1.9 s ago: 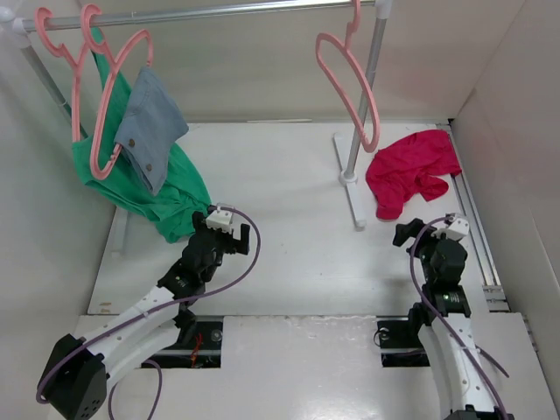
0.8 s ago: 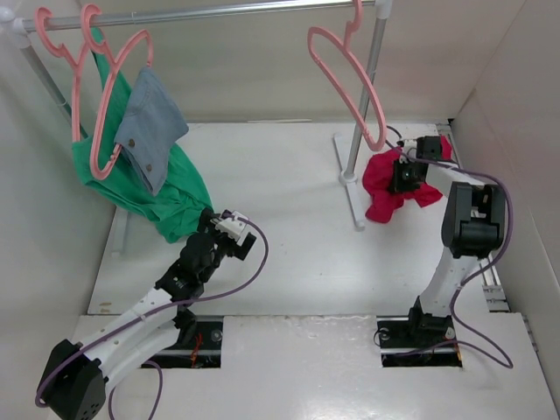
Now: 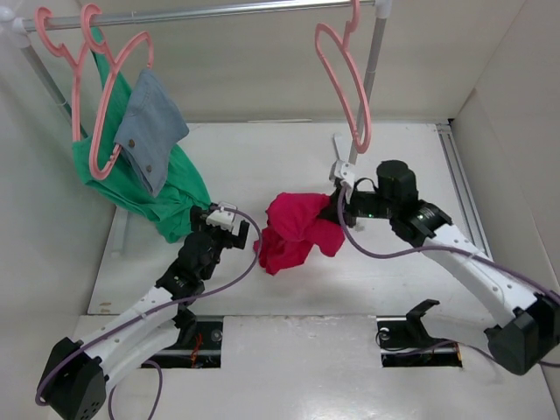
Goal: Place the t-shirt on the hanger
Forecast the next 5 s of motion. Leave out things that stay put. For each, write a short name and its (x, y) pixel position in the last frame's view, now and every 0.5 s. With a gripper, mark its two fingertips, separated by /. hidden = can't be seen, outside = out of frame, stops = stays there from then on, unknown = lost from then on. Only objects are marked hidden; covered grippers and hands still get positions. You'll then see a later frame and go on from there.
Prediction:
red t-shirt: (297, 229) (296, 247) (296, 248) (285, 255) (240, 230) (276, 262) (276, 262) (276, 262) (276, 259) (276, 255) (277, 241)
robot's left gripper: (211, 209)/(243, 219) (212, 210)/(240, 220) (177, 212)/(198, 207) (166, 213)/(185, 204) (170, 199)/(193, 192) (219, 192)/(241, 206) (238, 226)/(251, 254) (251, 250)/(251, 252) (248, 205)/(249, 207) (241, 199)/(242, 200) (237, 156)/(238, 157)
robot's right gripper: (315, 213)/(316, 207) (323, 231)/(337, 210) (268, 243)/(275, 222) (261, 248)/(261, 248) (254, 210)/(255, 206) (321, 257)/(335, 239) (290, 237)/(303, 220) (298, 221)/(298, 221) (308, 233)/(318, 220) (300, 238)/(301, 237) (330, 243)/(330, 243)

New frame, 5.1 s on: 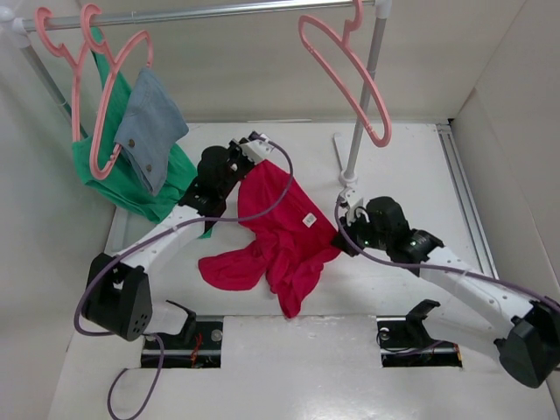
red t-shirt: (277, 235) (282, 248) (289, 250) (298, 252) (296, 258) stops
pink plastic hanger: (347, 70) (346, 70) (346, 71) (345, 68) (347, 67) (347, 69) (345, 65) (336, 54) (327, 54) (323, 75) (355, 175)
robot's left gripper: (245, 144)/(247, 145) (249, 166)/(266, 194) (253, 244)/(254, 262) (234, 243)/(234, 246) (237, 228)/(237, 262) (266, 200)/(281, 231) (270, 194)/(287, 224) (266, 197)/(284, 227) (266, 197)/(284, 227) (273, 207)/(280, 220) (305, 226)/(311, 254)
robot's right gripper: (333, 242)/(333, 242) (347, 242)/(347, 242) (358, 241)/(358, 241) (365, 248)/(378, 244) (386, 200)/(417, 191) (406, 161)/(443, 139) (365, 71)/(397, 47) (359, 76)/(362, 74) (354, 75)/(355, 75) (348, 75)/(349, 74) (373, 188)/(374, 187)

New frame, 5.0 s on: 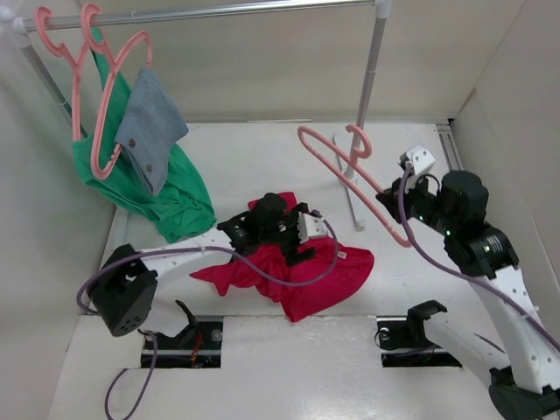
red t-shirt: (294, 258) (294, 259) (293, 260) (290, 258) (289, 257) (289, 255) (289, 254) (289, 254) (290, 254) (288, 252) (284, 245)
pink plastic hanger: (356, 178) (370, 212) (379, 238) (375, 249) (362, 247) (352, 243) (346, 233) (340, 224) (337, 221) (330, 214) (313, 192)
robot's left gripper: (308, 228)/(313, 256) (322, 236)/(324, 243) (310, 201)/(311, 203) (302, 203)/(303, 205) (304, 207)/(305, 209) (319, 195)/(320, 197) (333, 208)/(334, 211) (302, 164)/(305, 197) (316, 192)/(311, 213) (307, 201)/(307, 204) (297, 195)/(298, 198)
robot's right gripper: (377, 193)/(378, 192) (393, 226)/(394, 226) (399, 250)/(399, 250) (397, 260)/(398, 260) (379, 254)/(380, 254) (368, 255)/(369, 254) (360, 229)/(360, 228) (359, 232)/(360, 231) (358, 233)/(359, 232) (357, 217)/(374, 204) (353, 214)/(373, 207)

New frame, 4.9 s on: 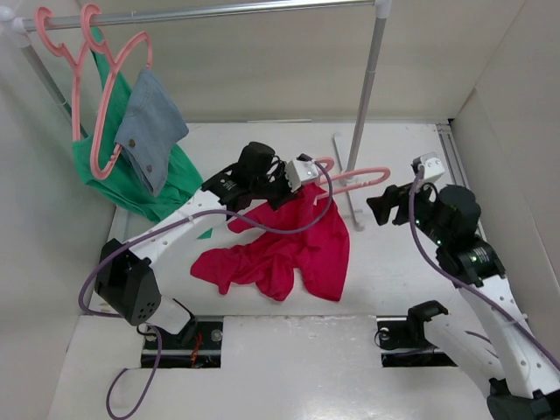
red t-shirt: (284, 245) (284, 245) (285, 244) (292, 244) (306, 240) (306, 248) (306, 248) (303, 243) (313, 240) (324, 234) (346, 211)
pink plastic hanger: (313, 192) (312, 192) (309, 191) (301, 204) (300, 211) (310, 221) (309, 221) (317, 216) (328, 207) (338, 192) (356, 151)
robot's left gripper: (297, 194)/(298, 197) (297, 197)/(298, 200) (297, 196)/(298, 199) (276, 203)/(277, 206) (271, 211)/(271, 214) (294, 218)/(294, 221) (295, 218)/(295, 221) (288, 206)/(288, 209) (275, 191)/(275, 195) (266, 180)/(267, 184) (245, 154)/(259, 182)
robot's right gripper: (367, 199)/(389, 191) (329, 220)/(347, 216) (330, 216)/(330, 216) (375, 218)/(375, 218) (387, 203)/(387, 203) (362, 209)/(375, 196) (341, 230)/(351, 213) (336, 221)/(336, 220) (358, 217)/(358, 216) (367, 212)/(367, 212) (386, 178)/(386, 177)

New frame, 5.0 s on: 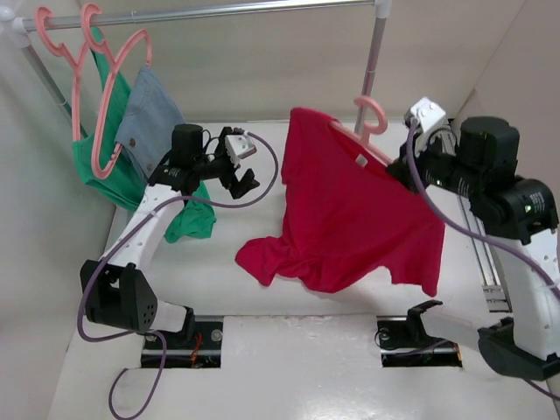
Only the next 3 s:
red t-shirt: (348, 208) (333, 127) (344, 90) (338, 99) (342, 112) stops
pink plastic hanger: (358, 147) (344, 60) (353, 26) (347, 41) (347, 50) stops
robot's left gripper: (246, 155)/(260, 183) (251, 176)/(263, 207) (246, 183)/(260, 213) (245, 184)/(260, 214) (240, 201)/(259, 227) (223, 212)/(250, 225) (213, 207)/(241, 217)
robot's right gripper: (387, 165)/(388, 165) (367, 86)/(367, 85) (372, 48)/(373, 48) (351, 69)/(367, 64) (392, 101)/(437, 81) (386, 217)/(418, 212) (383, 238)/(413, 242)

